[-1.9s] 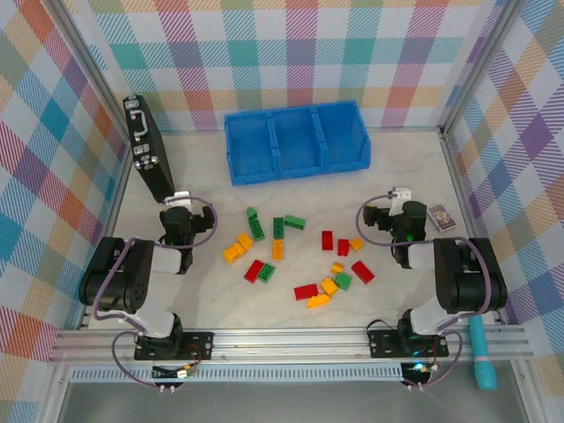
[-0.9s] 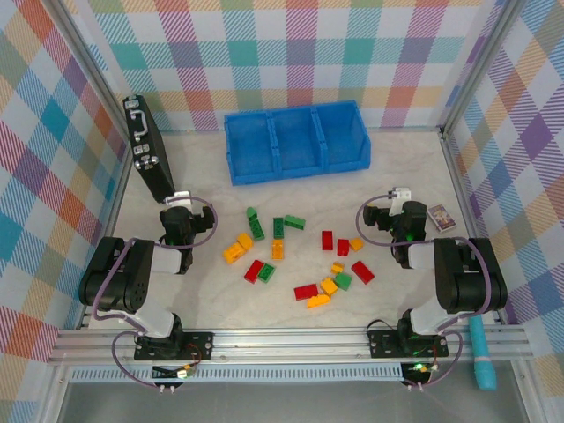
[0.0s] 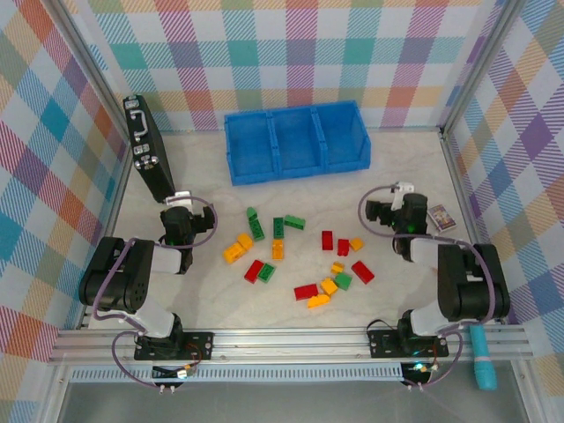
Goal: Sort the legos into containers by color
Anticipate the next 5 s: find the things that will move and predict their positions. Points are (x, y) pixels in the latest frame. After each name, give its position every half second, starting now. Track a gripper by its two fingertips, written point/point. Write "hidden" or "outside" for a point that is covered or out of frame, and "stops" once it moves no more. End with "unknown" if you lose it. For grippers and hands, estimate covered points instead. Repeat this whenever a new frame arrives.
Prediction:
red rectangular brick: hidden (404, 226) (404, 226) (404, 226) (404, 226) (404, 226) (404, 226) hidden hidden hidden (344, 155)
robot's left gripper: (176, 209)/(205, 205) (172, 145)/(209, 142) (179, 151)/(217, 155) (178, 155)/(217, 161) (181, 157)/(219, 165) (184, 158)/(221, 165) (183, 158)/(221, 165) (182, 158)/(219, 165) stops
robot's right gripper: (374, 201)/(402, 202) (392, 190)/(420, 205) (388, 216)/(417, 230) (394, 221)/(422, 234) (398, 220)/(414, 227) (396, 220)/(415, 228) (397, 222)/(413, 229) (392, 191)/(409, 197) (350, 130)/(366, 130) (340, 137)/(362, 135) (344, 152)/(370, 150)

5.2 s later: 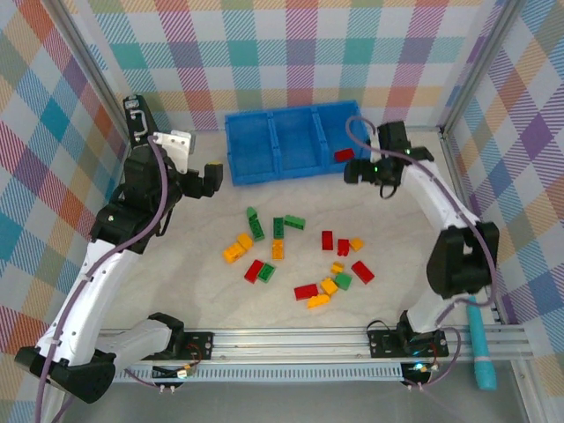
red notched brick: (343, 247) (343, 247) (343, 247) (342, 240) hidden hidden hidden (343, 147) stops
robot's left gripper: (175, 156)/(214, 164) (175, 157)/(214, 164) (176, 157)/(214, 164) (175, 157)/(214, 164) (170, 157)/(210, 163) (170, 156)/(210, 163) (175, 157)/(214, 164) (177, 155)/(216, 165) (179, 157)/(217, 167) (173, 159)/(212, 168) (165, 161)/(206, 170)
robot's right gripper: (349, 177)/(377, 178) (328, 244)/(353, 247) (334, 248)/(351, 250) (340, 248)/(351, 249) (338, 193)/(349, 192) (338, 151)/(349, 151) (335, 145)/(351, 144) (355, 210)/(380, 215) (359, 264)/(386, 285) (353, 259)/(375, 284) (349, 261)/(372, 283)

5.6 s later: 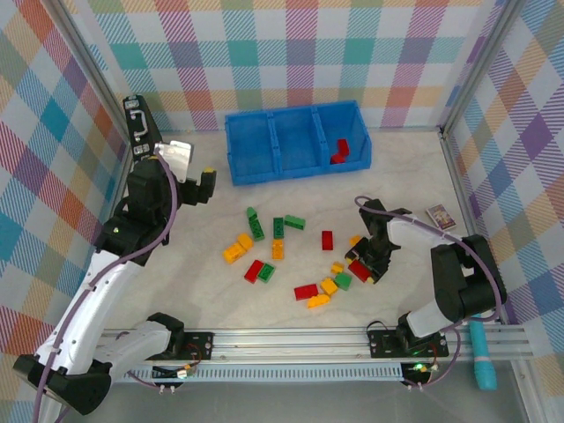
red rectangular brick: (360, 271) (361, 196) (347, 149) (340, 145) (337, 148) stops
robot's left gripper: (166, 160)/(206, 169) (164, 161)/(204, 170) (159, 161)/(200, 169) (155, 160)/(197, 168) (152, 165)/(193, 174) (146, 167)/(186, 173) (149, 166)/(188, 173) (211, 168)/(239, 186) (320, 215)/(339, 231) (368, 259)/(393, 270) (386, 290)/(414, 303)
robot's right gripper: (352, 265)/(367, 278) (355, 184)/(372, 193) (343, 140)/(359, 147) (338, 138)/(359, 148) (372, 171)/(399, 187) (386, 277)/(409, 299) (385, 276)/(408, 298) (381, 191)/(414, 202) (395, 161)/(432, 168) (381, 143)/(417, 143) (375, 144)/(411, 142)

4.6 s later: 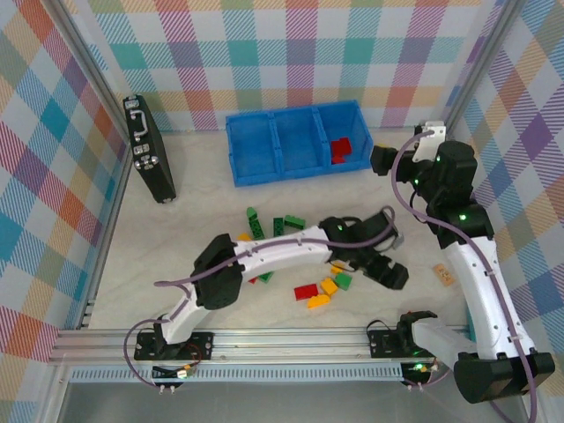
small red brick: (410, 316) (410, 316) (410, 316) (410, 316) (410, 316) (410, 316) (396, 323) (396, 323) (396, 323) (395, 323) hidden
robot's left gripper: (373, 269)/(399, 283) (389, 290)/(418, 303) (388, 297)/(417, 304) (395, 301)/(423, 307) (398, 304)/(425, 309) (397, 305)/(417, 312) (384, 304)/(403, 314) (343, 300)/(362, 313) (374, 289)/(397, 298) (390, 301)/(413, 311) (362, 309)/(382, 323)
robot's right gripper: (379, 146)/(414, 145) (377, 157)/(412, 155) (370, 165)/(403, 160) (358, 163)/(389, 154) (358, 163)/(389, 153) (356, 164)/(387, 155) (359, 162)/(392, 157) (360, 163)/(394, 159) (358, 165)/(391, 161) (357, 161)/(391, 157) (354, 151)/(387, 147)

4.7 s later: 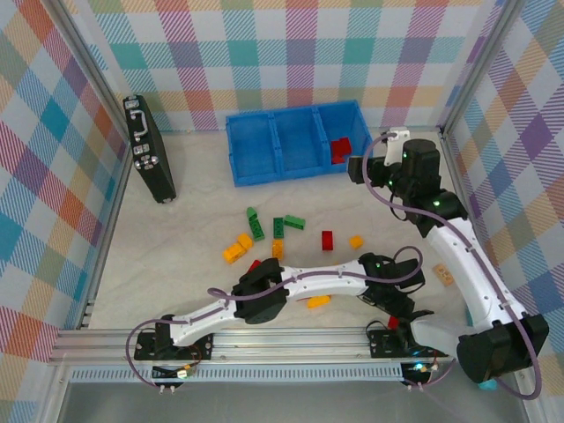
small red brick: (394, 323) hidden (349, 315) hidden hidden hidden hidden hidden (396, 212) (405, 218) (406, 219)
robot's left gripper: (379, 303)/(401, 315) (338, 303)/(358, 317) (339, 301)/(360, 314) (343, 308)/(358, 318) (341, 303)/(349, 309) (339, 180)/(349, 183) (345, 141)/(355, 142) (328, 121)/(348, 121) (285, 96)/(313, 101) (185, 137)/(226, 146) (169, 163)/(209, 176)
robot's right gripper: (355, 159)/(389, 155) (353, 152)/(387, 147) (354, 152)/(388, 146) (354, 152)/(388, 146) (358, 150)/(393, 146) (387, 157)/(422, 164) (369, 199)/(398, 209) (361, 216)/(386, 227) (367, 213)/(395, 226) (399, 198)/(426, 214) (396, 209)/(416, 222)

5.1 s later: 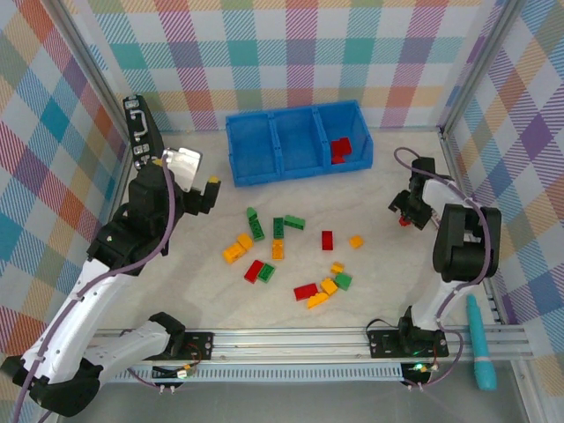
small red brick: (406, 219) (406, 219) hidden hidden (354, 155) hidden (347, 159) (347, 159) (347, 159) (347, 159) hidden
robot's left gripper: (169, 164)/(209, 177) (163, 164)/(205, 177) (161, 169)/(203, 181) (166, 172)/(207, 182) (167, 172)/(208, 181) (168, 173)/(209, 183) (167, 176)/(208, 186) (163, 178)/(205, 187) stops
robot's right gripper: (398, 212)/(414, 223) (404, 218)/(410, 222) (384, 153)/(390, 155) (352, 135)/(360, 136) (339, 146)/(353, 146) (351, 197)/(372, 200) (349, 225)/(376, 235) (349, 234)/(372, 244) (355, 240)/(368, 245) (356, 236)/(365, 239) (318, 139)/(327, 137)

